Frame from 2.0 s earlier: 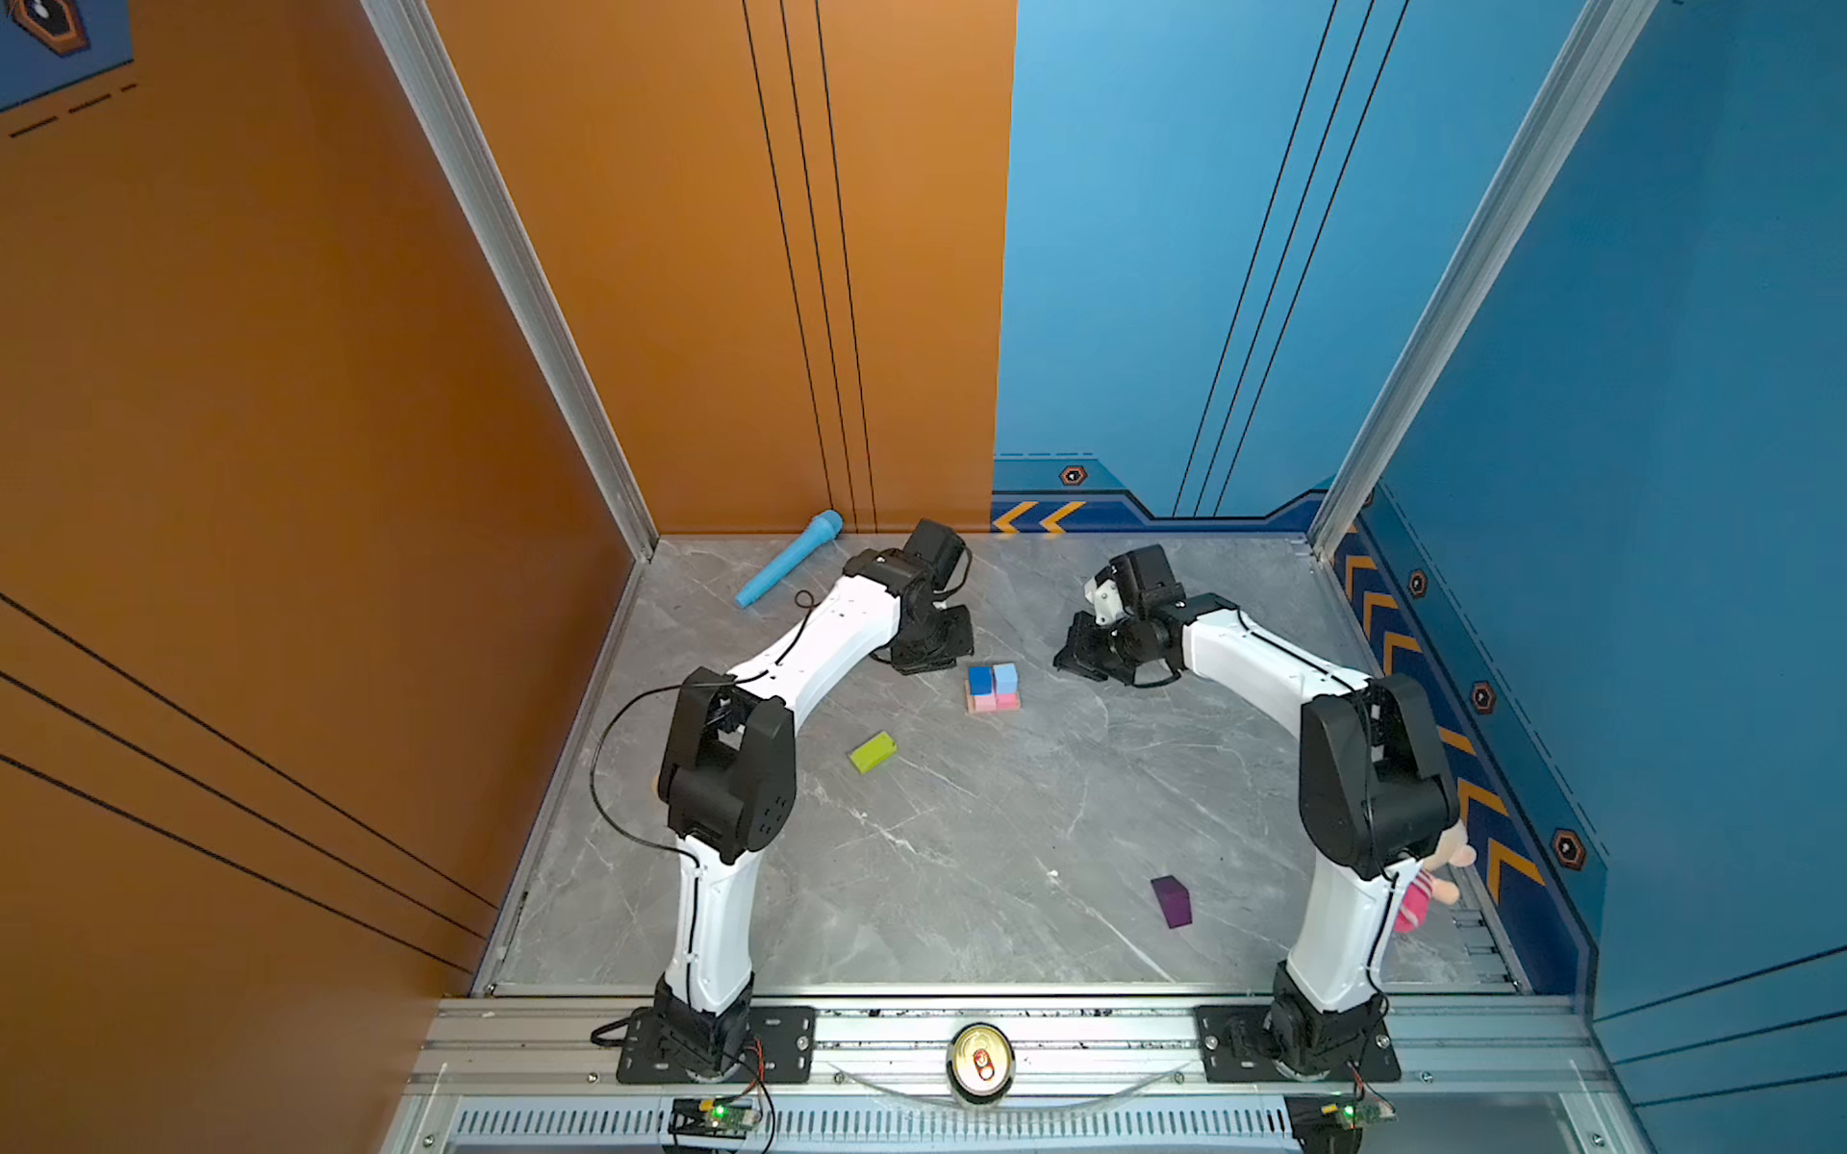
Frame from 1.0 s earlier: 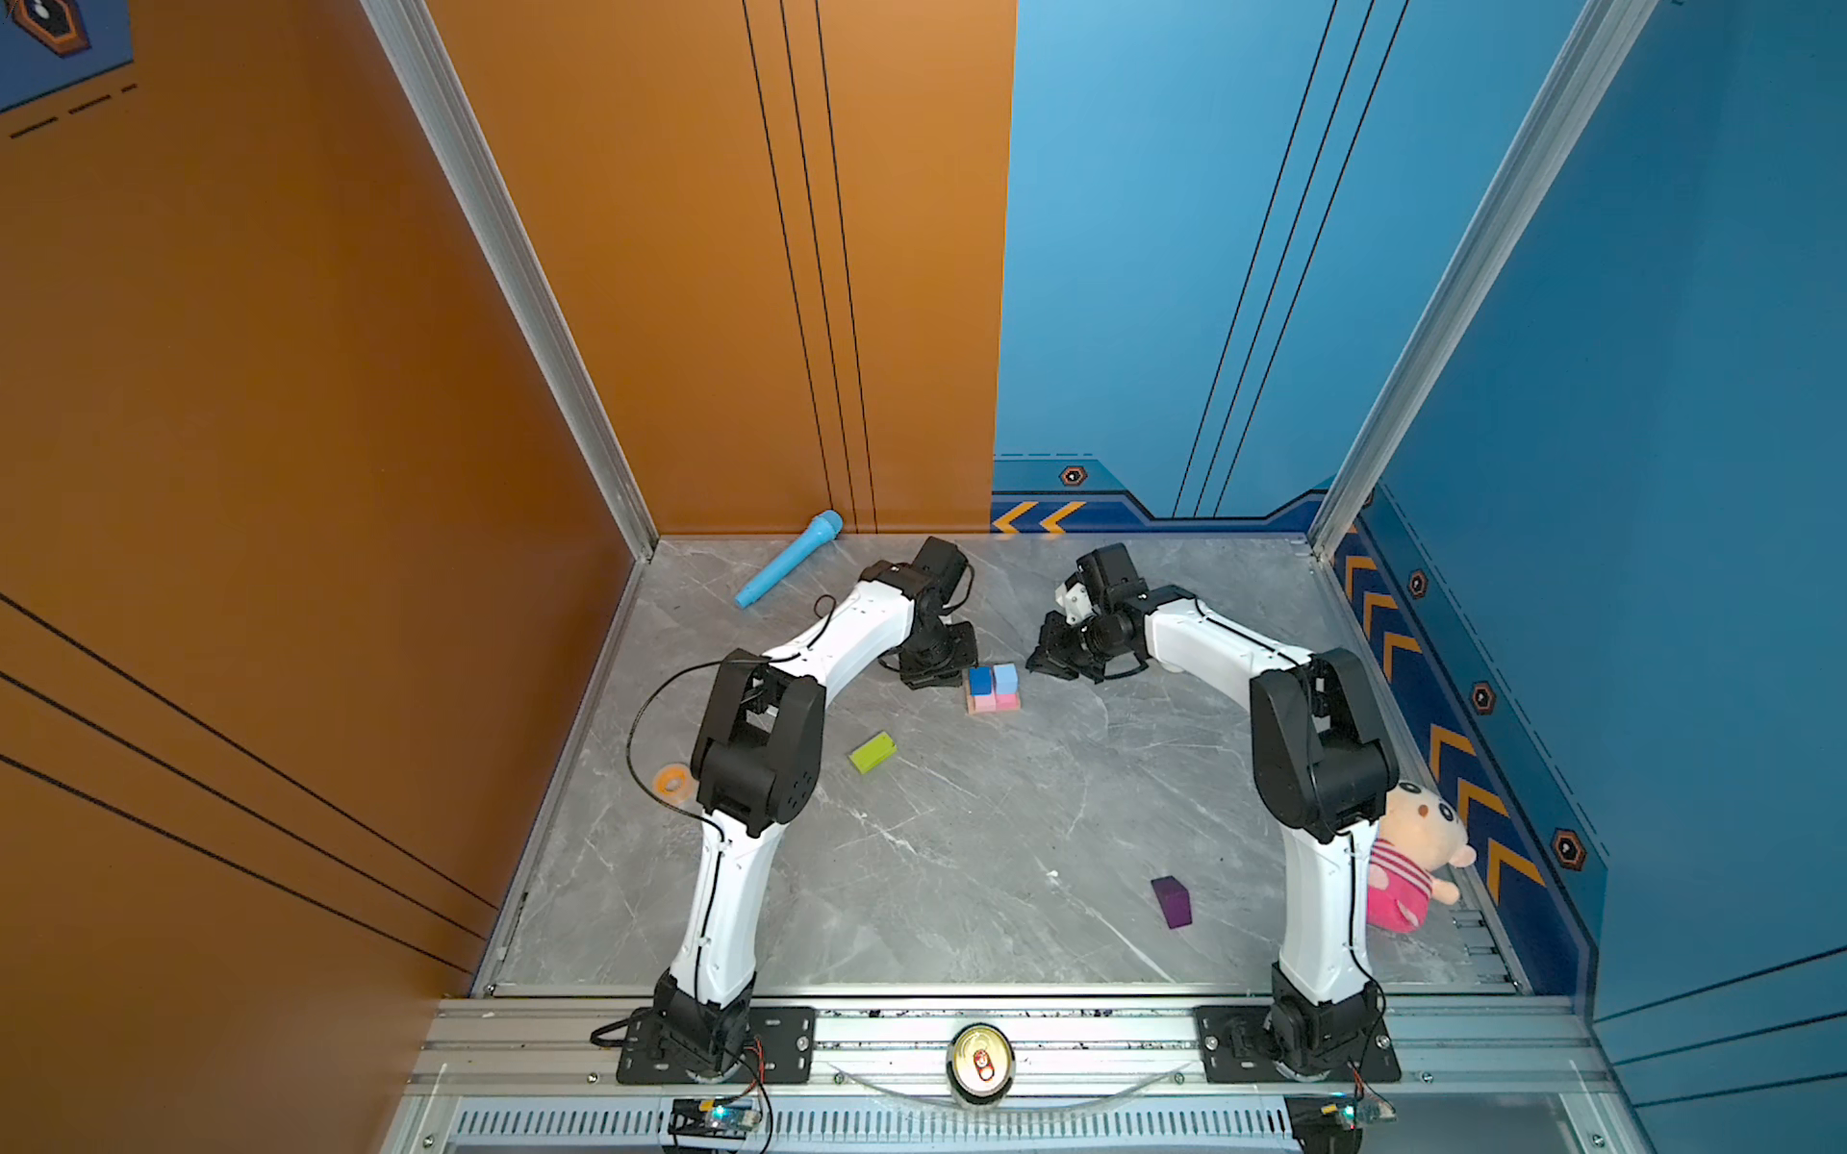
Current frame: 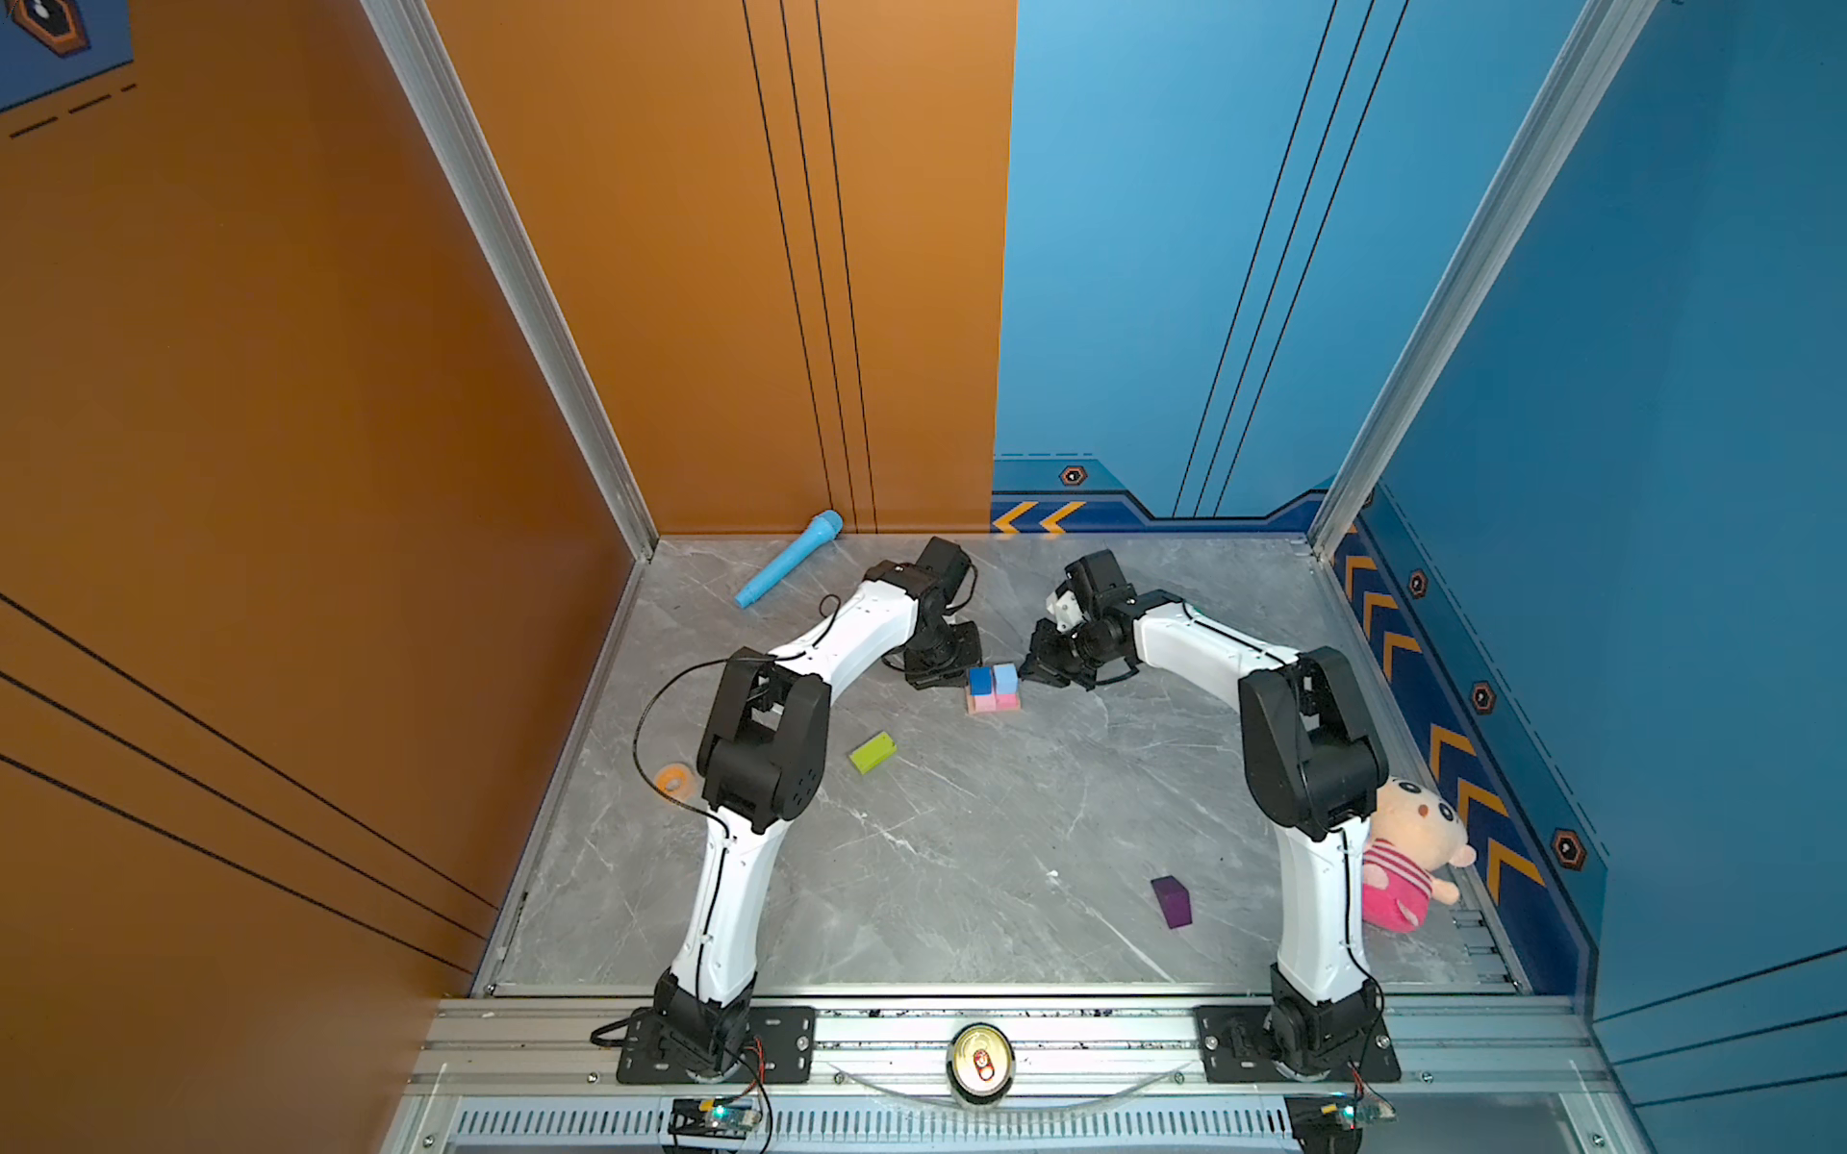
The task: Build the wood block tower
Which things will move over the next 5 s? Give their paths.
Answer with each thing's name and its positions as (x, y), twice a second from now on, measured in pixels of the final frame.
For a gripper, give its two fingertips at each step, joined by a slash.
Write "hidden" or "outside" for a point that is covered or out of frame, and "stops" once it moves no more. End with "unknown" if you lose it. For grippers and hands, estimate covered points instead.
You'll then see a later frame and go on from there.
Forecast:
robot's left gripper: (967, 682)/(967, 682) (972, 678)/(972, 678) (972, 679)/(972, 679) (960, 671)/(961, 671) (897, 664)/(898, 664) (844, 731)/(870, 720) (846, 755)/(895, 726) stops
robot's right gripper: (1020, 673)/(1021, 673) (1018, 670)/(1019, 670) (1018, 670)/(1019, 670) (1030, 669)/(1031, 669) (1056, 651)/(1057, 652) (1076, 681)/(1082, 682) (1124, 698)/(1142, 704) (1148, 697)/(1165, 704) stops

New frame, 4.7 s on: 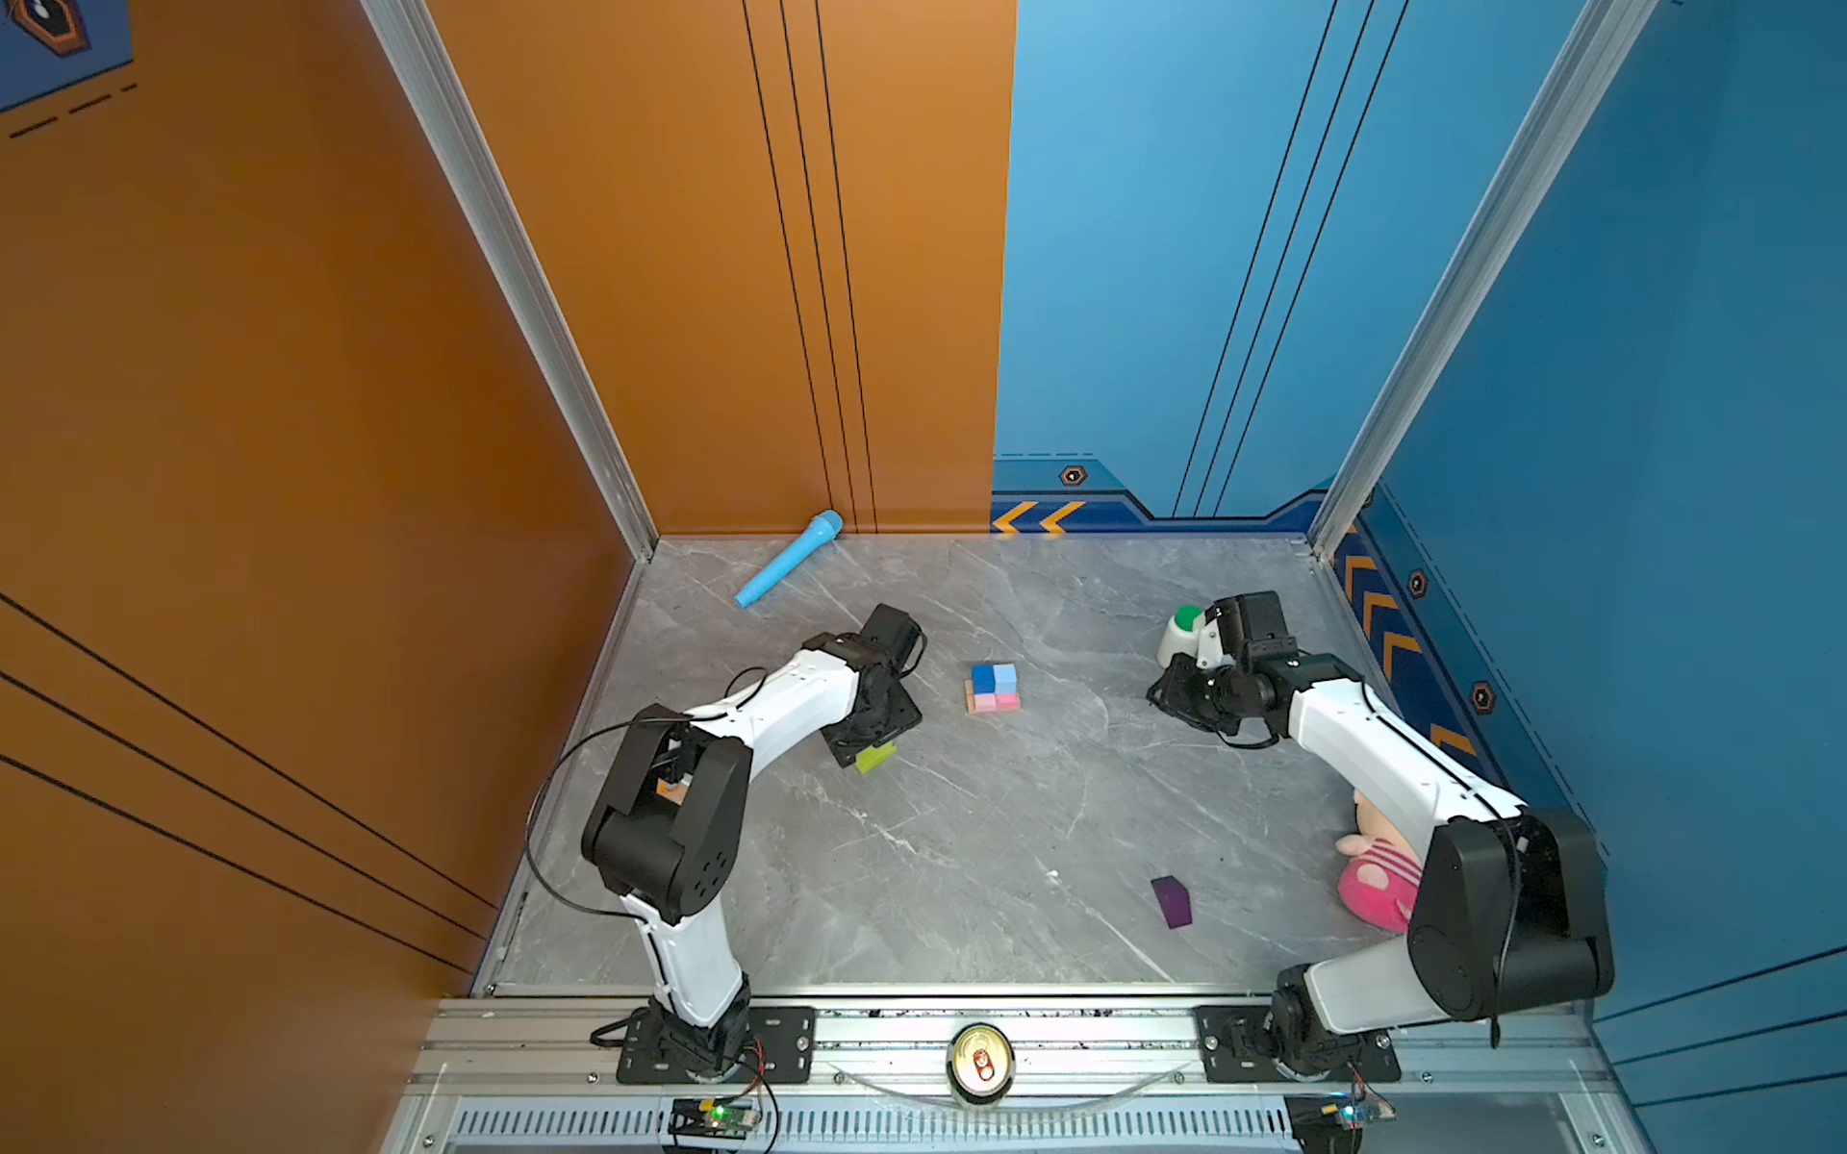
robot's left gripper: (854, 750)/(898, 723) (849, 768)/(895, 740) (856, 769)/(900, 743) (864, 756)/(907, 735) (877, 742)/(924, 724) (874, 727)/(925, 708) (879, 742)/(932, 723) (876, 753)/(928, 734) stops

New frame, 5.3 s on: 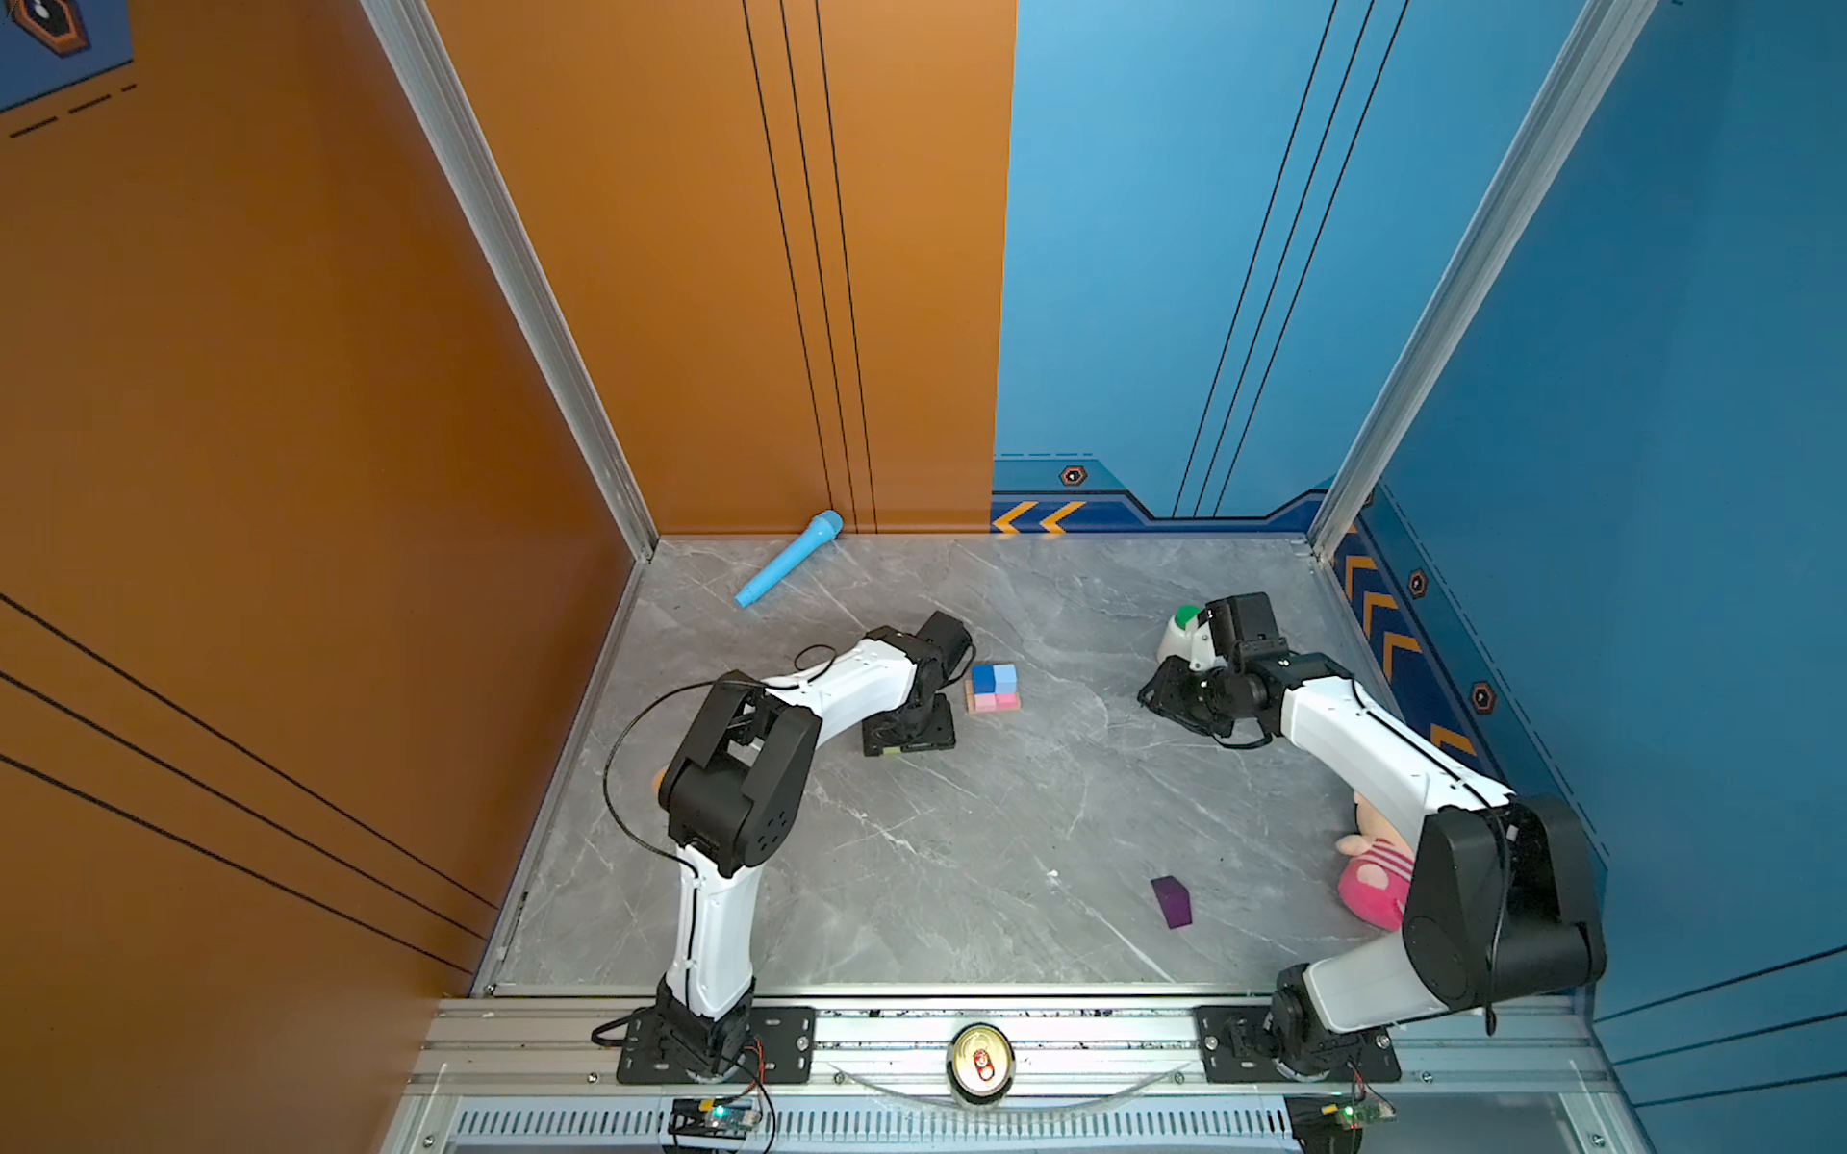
robot's left gripper: (885, 750)/(934, 745) (885, 750)/(934, 745) (885, 745)/(934, 740) (886, 745)/(932, 740) (887, 745)/(930, 740) (886, 746)/(930, 741) (888, 746)/(929, 741) (888, 744)/(928, 740) (893, 713)/(935, 708) (923, 660)/(967, 655) (961, 656)/(1004, 653)

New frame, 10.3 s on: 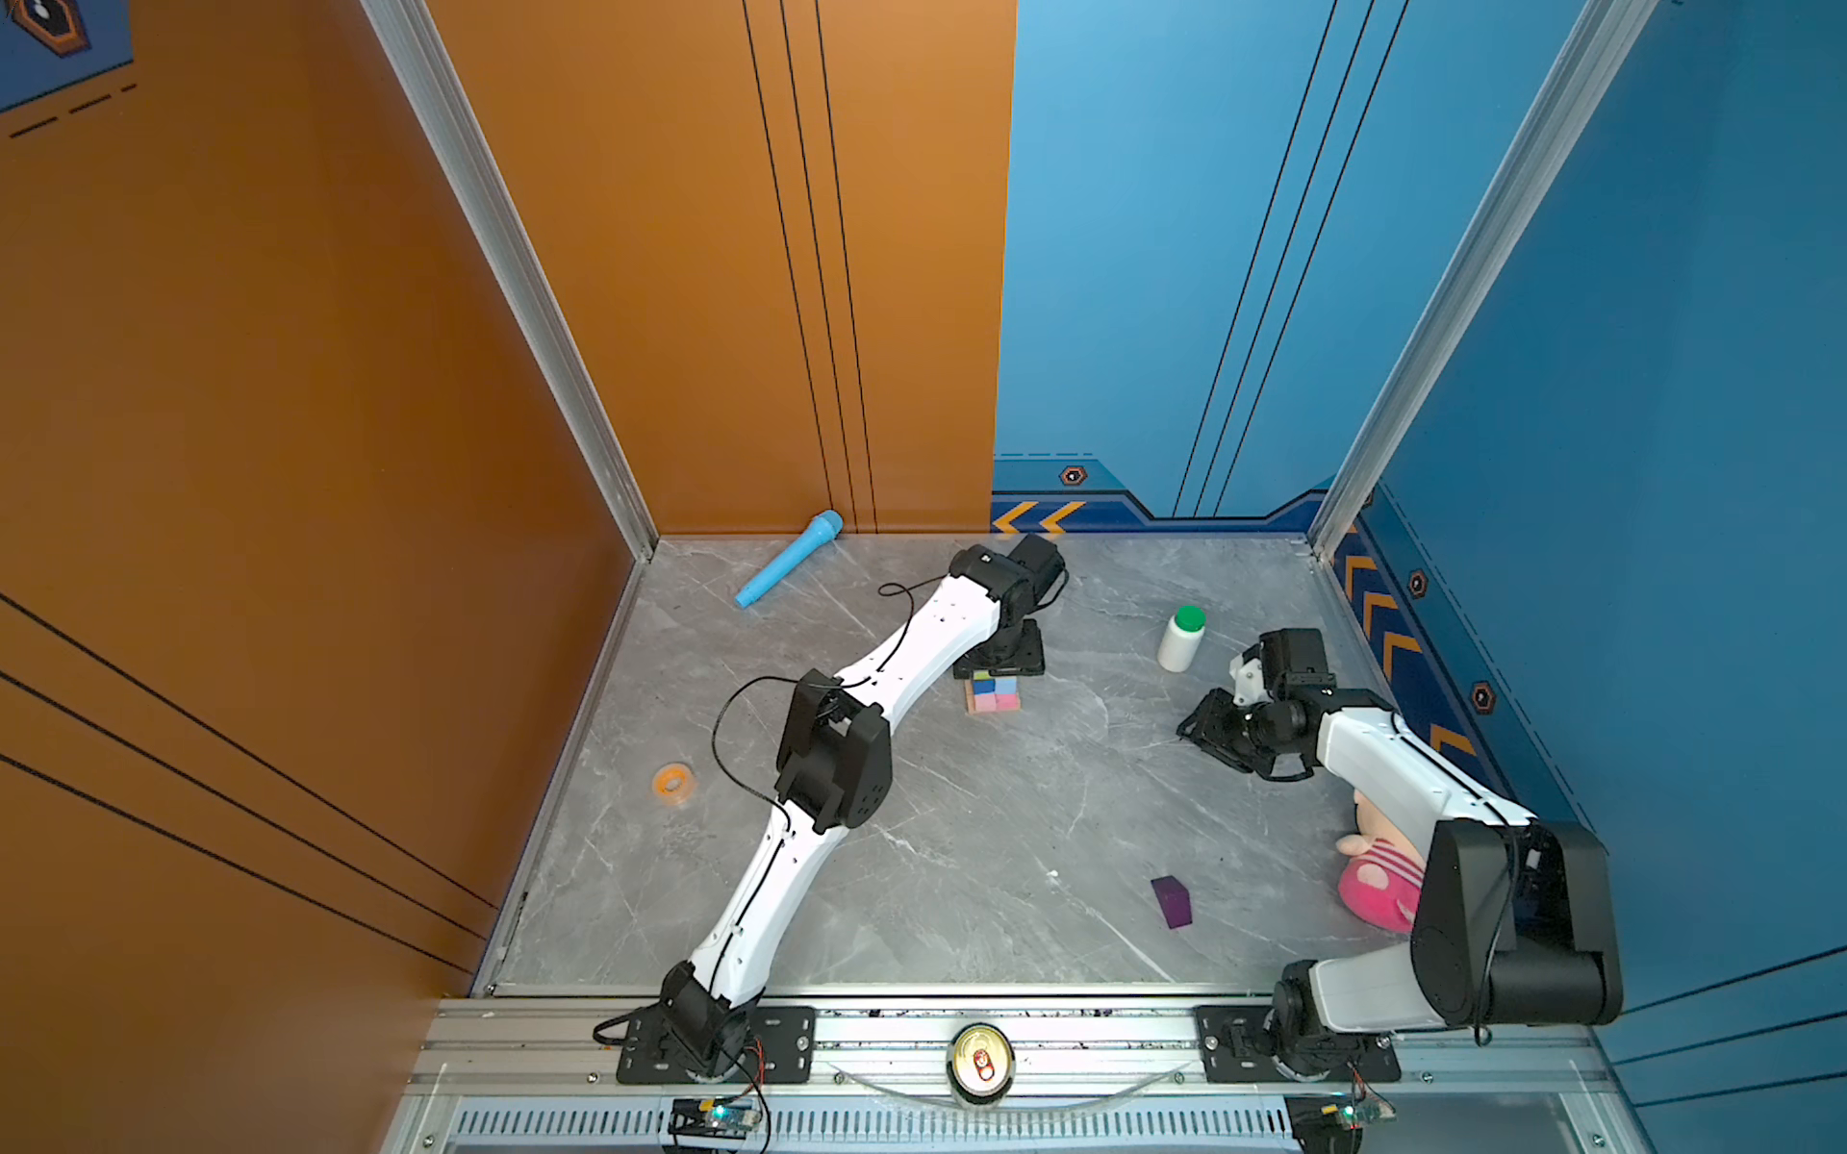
purple block: (1172, 900) (1172, 900) (1172, 900) (1172, 900) (1172, 900) (1172, 900) (1172, 900) (1172, 900) (1160, 897) (1103, 875) (1030, 847)
robot's left gripper: (976, 675)/(1025, 672) (972, 675)/(1028, 671) (966, 670)/(1030, 667) (947, 648)/(1006, 645) (888, 686)/(935, 679) (871, 728)/(915, 718) (871, 747)/(914, 736) (879, 744)/(921, 734) (881, 750)/(923, 740) (880, 751)/(921, 741) (858, 732)/(901, 720)
robot's right gripper: (1179, 731)/(1201, 744) (1179, 731)/(1201, 745) (1179, 731)/(1201, 745) (1165, 734)/(1190, 748) (1163, 748)/(1188, 759) (1160, 798)/(1193, 808) (1162, 849)/(1205, 864) (1154, 881)/(1207, 898) (1140, 893)/(1192, 907) (1092, 885)/(1126, 889) (982, 829)/(1009, 828)

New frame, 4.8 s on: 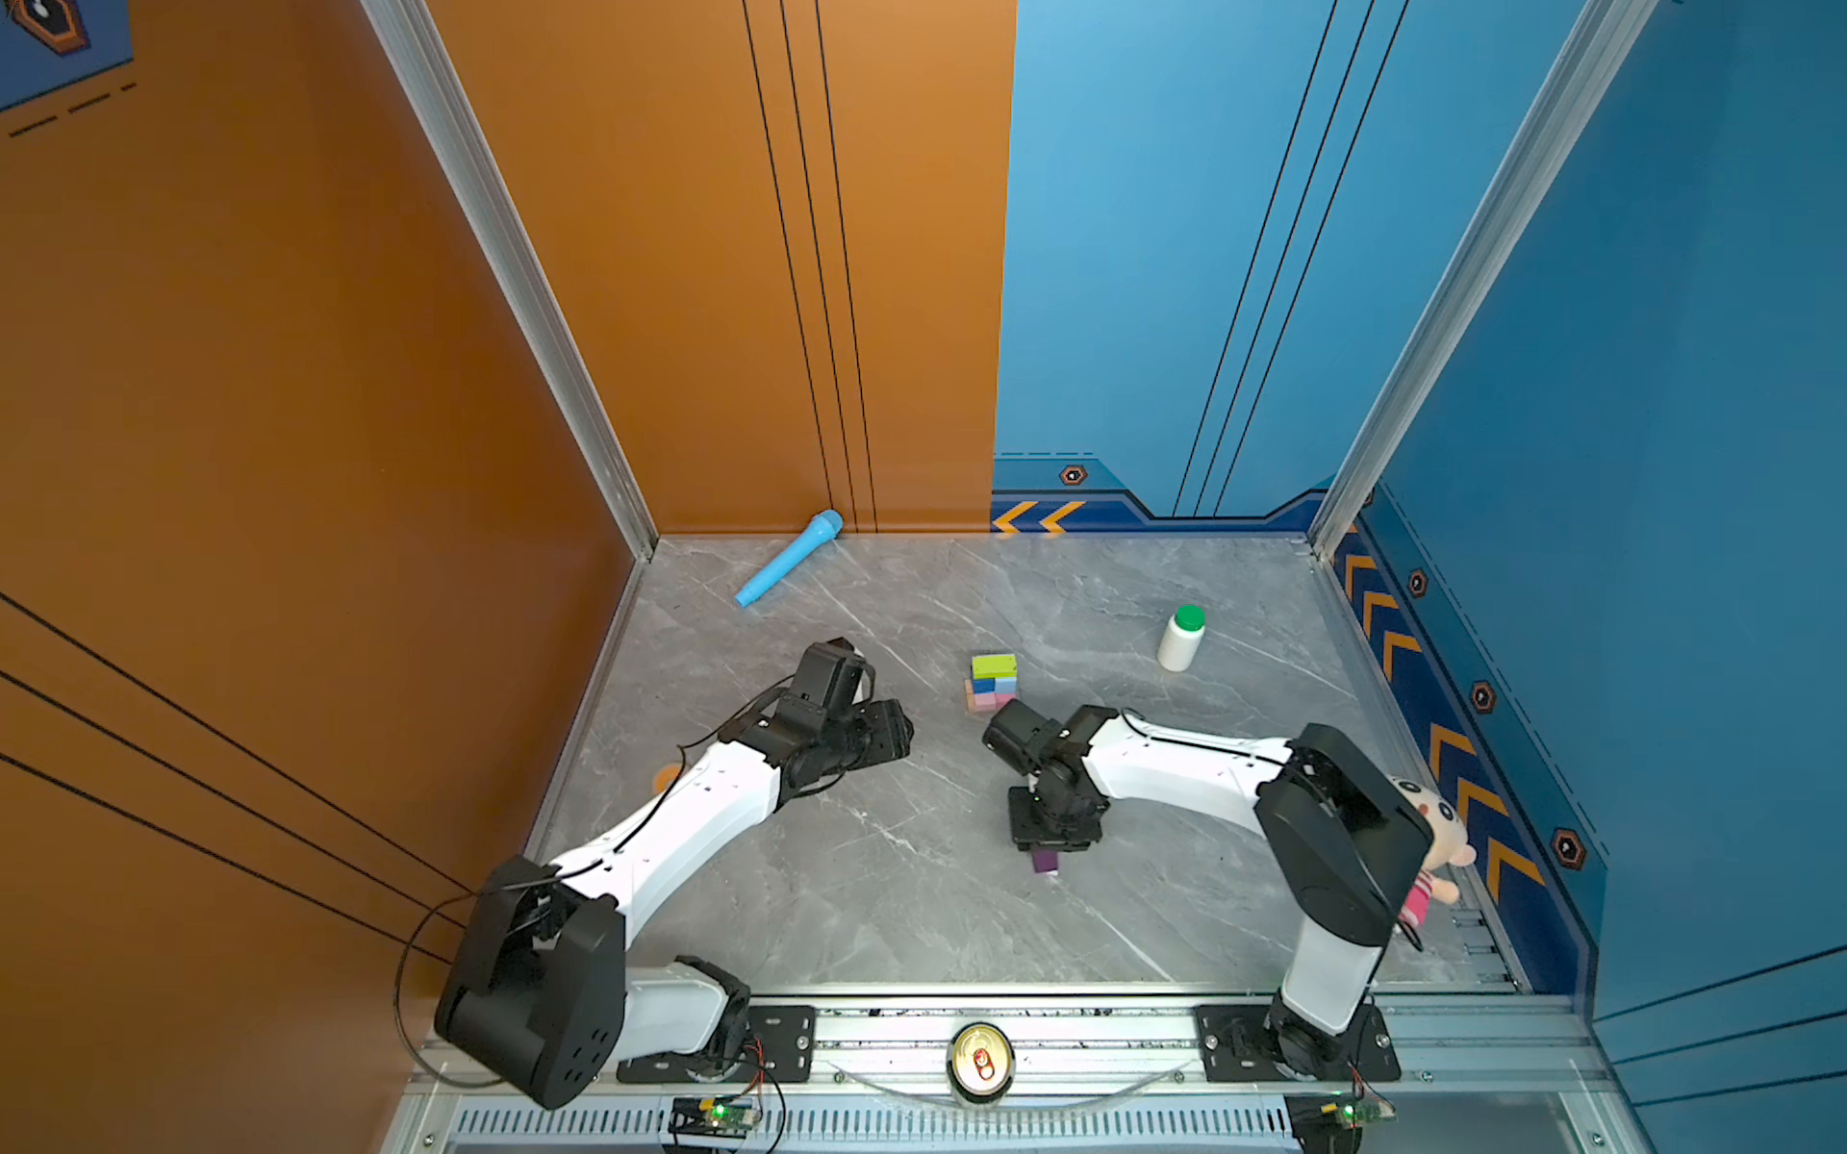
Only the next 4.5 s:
purple block: (1042, 851) (1013, 840) (996, 834) (996, 834) (996, 834) (996, 834) hidden hidden hidden hidden
robot's left gripper: (868, 741)/(910, 730) (847, 728)/(890, 715) (875, 752)/(924, 744) (923, 808)/(980, 812) (949, 820)/(1011, 817) (967, 831)/(1027, 826) (975, 838)/(1020, 833) (978, 831)/(1004, 830) stops
robot's right gripper: (1025, 849)/(1053, 848) (968, 828)/(1014, 825) (1037, 786)/(1087, 788) (1137, 684)/(1173, 695) (1202, 606)/(1236, 630) (1233, 624)/(1266, 654) (1253, 631)/(1286, 662) (1251, 631)/(1284, 662) (1236, 635)/(1268, 665) (1227, 638)/(1260, 667)

